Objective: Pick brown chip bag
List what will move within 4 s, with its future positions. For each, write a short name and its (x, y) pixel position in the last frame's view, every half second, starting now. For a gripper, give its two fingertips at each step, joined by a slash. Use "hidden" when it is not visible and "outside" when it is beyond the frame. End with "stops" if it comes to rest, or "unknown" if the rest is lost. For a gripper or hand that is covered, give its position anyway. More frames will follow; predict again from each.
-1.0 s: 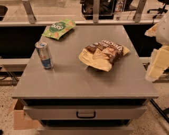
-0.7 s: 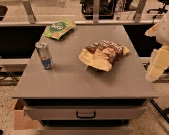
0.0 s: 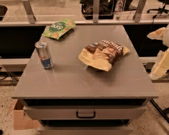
brown and yellow chip bag: (103, 55) (103, 55) (103, 55) (103, 55) (103, 54) (102, 52) (101, 51) (102, 48) (105, 44)
robot gripper: (148, 36)/(151, 78) (137, 39)/(145, 80) (125, 43)/(133, 83) (114, 39)/(119, 79) (107, 42)/(112, 74) (103, 46)/(107, 66) (98, 51)/(102, 59) (100, 47)/(104, 51) (104, 36)/(107, 40)

